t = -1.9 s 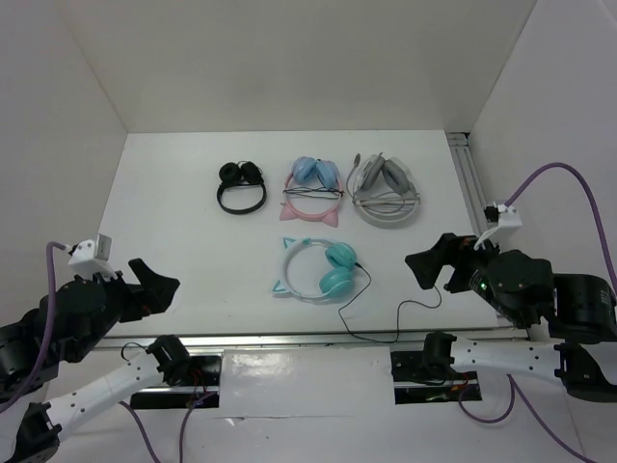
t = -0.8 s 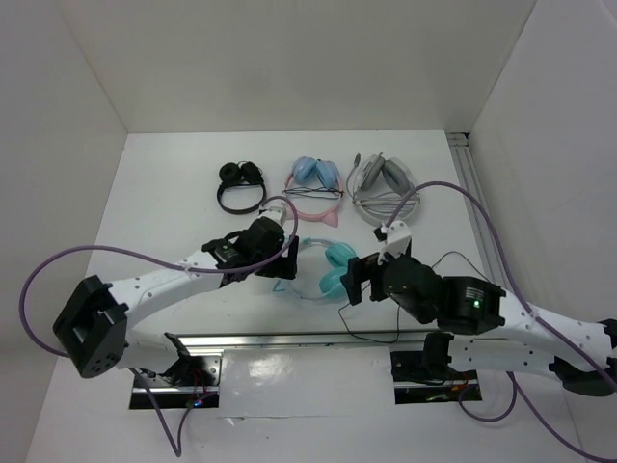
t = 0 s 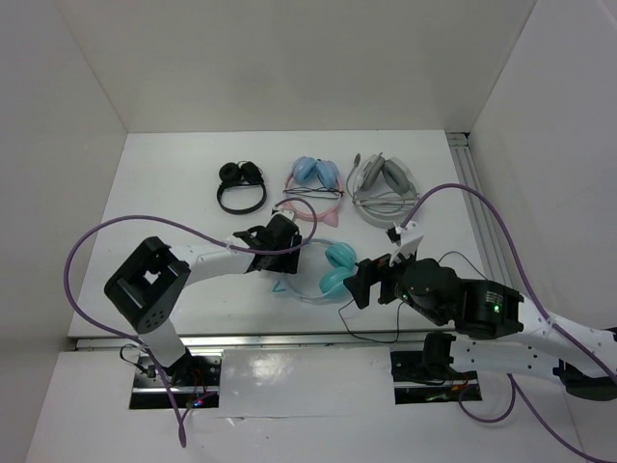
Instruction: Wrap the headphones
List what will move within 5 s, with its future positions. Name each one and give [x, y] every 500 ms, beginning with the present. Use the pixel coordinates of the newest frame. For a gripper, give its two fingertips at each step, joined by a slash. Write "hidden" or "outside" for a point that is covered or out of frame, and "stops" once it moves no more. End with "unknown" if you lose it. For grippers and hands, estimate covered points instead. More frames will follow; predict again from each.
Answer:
teal cat-ear headphones: [317, 269] [316, 269] [289, 267] [221, 209] [186, 205] [193, 211] [199, 210] [204, 212] [211, 212] [191, 192] [183, 184]
robot's left gripper: [270, 263]/[293, 267] [280, 265]/[283, 265] [246, 262]/[250, 262] [160, 216]/[164, 215] [124, 213]/[129, 212] [137, 217]/[141, 216] [144, 215]/[149, 214] [153, 213]/[157, 212] [160, 215]/[164, 214] [139, 199]/[143, 197] [130, 194]/[134, 192]
robot's right gripper: [344, 280]/[376, 264] [341, 282]/[371, 266] [326, 284]/[354, 266] [289, 265]/[319, 242] [291, 230]/[311, 210] [304, 230]/[324, 205] [287, 238]/[302, 211] [287, 235]/[288, 234] [285, 241]/[289, 234] [291, 255]/[296, 248] [302, 247]/[302, 247]

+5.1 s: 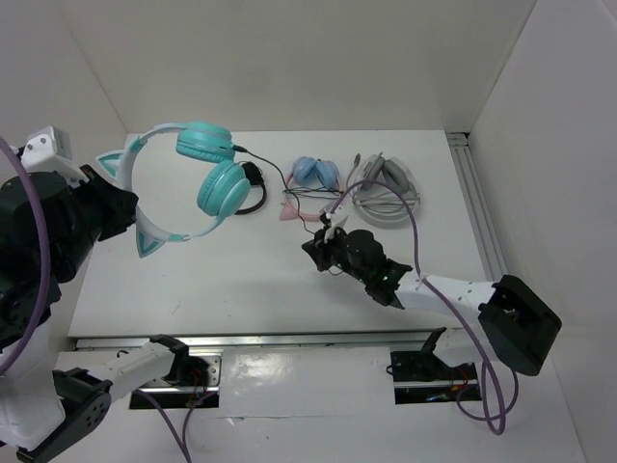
teal cat-ear headphones: [182, 183] [190, 195] [185, 195] [213, 185] [229, 199] [230, 172] [225, 151] [213, 135] [215, 145] [230, 191] [257, 257]
robot's left gripper: [131, 195]/[135, 193] [140, 207]/[144, 205] [142, 212]/[145, 210] [166, 204]/[169, 202] [183, 210]/[186, 209] [195, 207]/[197, 205] [181, 177]/[183, 174] [174, 169]/[176, 166] [173, 175]/[176, 172] [178, 191]/[182, 190] [218, 240]/[221, 241]
robot's right gripper: [303, 245]/[303, 245] [339, 205]/[339, 205] [318, 233]/[318, 233] [311, 250]/[311, 250] [349, 224]/[349, 224] [314, 255]/[314, 255] [305, 261]/[307, 260] [304, 259]/[304, 259] [310, 246]/[310, 246] [321, 259]/[321, 259] [348, 233]/[348, 233]

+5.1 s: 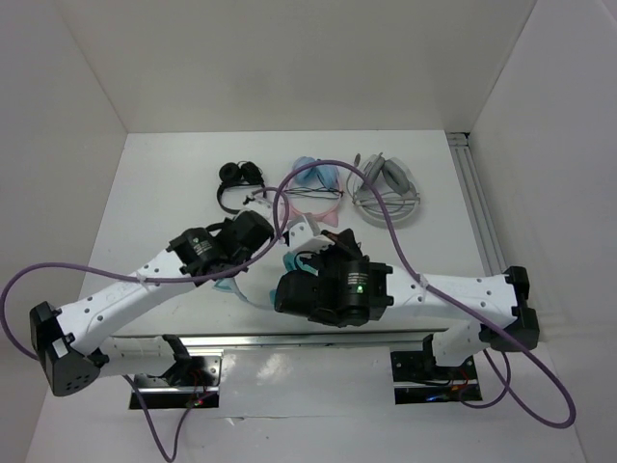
teal cat-ear headphones: [265, 276] [295, 326] [299, 344] [291, 328] [277, 300] [266, 254] [254, 229] [224, 210] [217, 195] [233, 187] [262, 183]
robot's left gripper: [233, 250]/[237, 251] [278, 292]/[279, 295] [286, 303]/[287, 307] [274, 284]/[275, 288] [235, 255]/[237, 258] [218, 226]/[221, 228] [204, 215]/[208, 215] [163, 206]/[166, 205] [142, 195]/[145, 193] [173, 177]/[177, 175] [208, 175]/[212, 174]
robot's right gripper: [349, 228]/[349, 228] [374, 202]/[374, 202] [358, 193]/[358, 193] [352, 193]/[352, 193] [331, 212]/[331, 212] [277, 258]/[277, 258] [269, 269]/[269, 269] [276, 254]/[276, 254] [275, 256]/[275, 256] [244, 313]/[244, 313] [246, 313]/[246, 313]

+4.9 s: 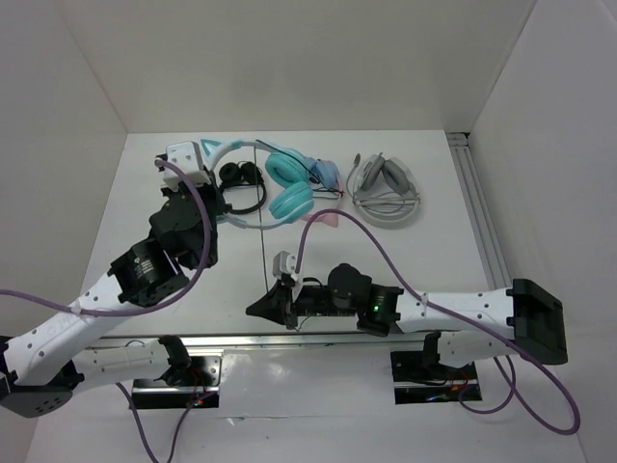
teal cat-ear headphones: [263, 184] [258, 179] [259, 179] [260, 185] [270, 217] [281, 270] [268, 295] [261, 298] [263, 290] [274, 274] [275, 249]
robot's left gripper: [205, 171]/[209, 170] [203, 176]/[207, 174] [205, 177]/[209, 176] [207, 180]/[210, 179] [233, 189]/[237, 190] [254, 223]/[257, 226] [246, 249]/[249, 252] [229, 245]/[232, 248] [229, 238]/[232, 241] [239, 226]/[242, 229] [229, 209]/[233, 211]
robot's right gripper: [246, 312]/[246, 312] [248, 328]/[248, 324] [257, 337]/[256, 329] [265, 340]/[265, 340] [287, 289]/[287, 289] [314, 258]/[314, 258] [343, 219]/[343, 219] [330, 226]/[330, 226] [318, 224]/[318, 223] [308, 236]/[310, 233] [296, 246]/[300, 240]

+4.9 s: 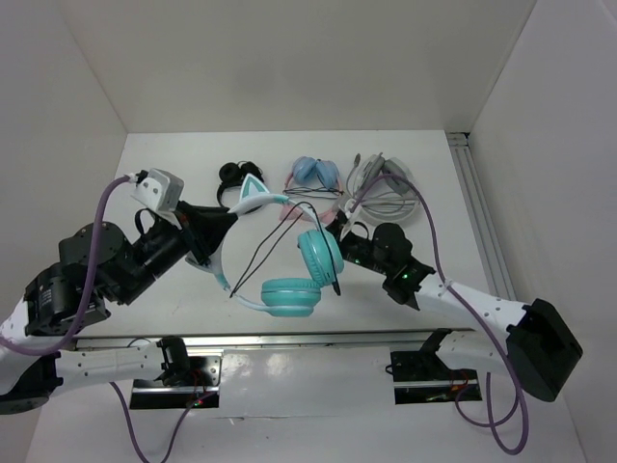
teal cat-ear headphones: [278, 254] [264, 232] [255, 223] [252, 221] [251, 221] [247, 221] [245, 221] [241, 212] [241, 202] [254, 217] [255, 236]
robot's left gripper: [232, 211]/[236, 214] [216, 198]/[220, 199] [202, 191]/[206, 192] [199, 191]/[203, 192] [199, 191]/[203, 192] [191, 191]/[195, 192] [193, 191]/[197, 192] [186, 189]/[191, 190] [184, 188]/[189, 187] [201, 207]/[206, 206] [204, 231]/[208, 231]
robot's right gripper: [298, 243]/[302, 238] [294, 256]/[298, 250] [296, 264]/[299, 259] [290, 270]/[296, 257] [290, 266]/[290, 266] [283, 276]/[288, 263] [279, 278]/[279, 277] [277, 273]/[277, 273] [265, 324]/[265, 324] [256, 349]/[256, 349] [270, 335]/[270, 335]

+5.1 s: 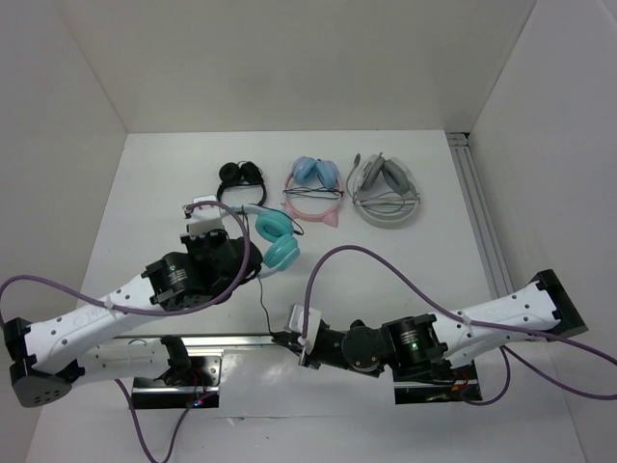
teal cat-ear headphones: [255, 240] [265, 256] [276, 276] [290, 299] [289, 316] [279, 321] [274, 317] [277, 322] [280, 296] [252, 235] [207, 182]
robot's left gripper: [207, 235]/[211, 234] [214, 247]/[218, 246] [231, 254]/[235, 254] [261, 266]/[264, 268] [270, 277]/[272, 279] [263, 276]/[266, 280] [259, 265]/[262, 269] [264, 270]/[266, 274] [254, 257]/[257, 260] [215, 224]/[219, 224] [153, 184]/[156, 182]
robot's right gripper: [273, 336]/[273, 336] [280, 325]/[280, 325] [297, 303]/[297, 303] [312, 283]/[313, 283] [324, 273]/[324, 273] [323, 279]/[323, 279] [325, 277]/[328, 272] [335, 271]/[348, 257] [358, 248]/[399, 229] [345, 254]/[386, 234] [333, 264]/[372, 241]

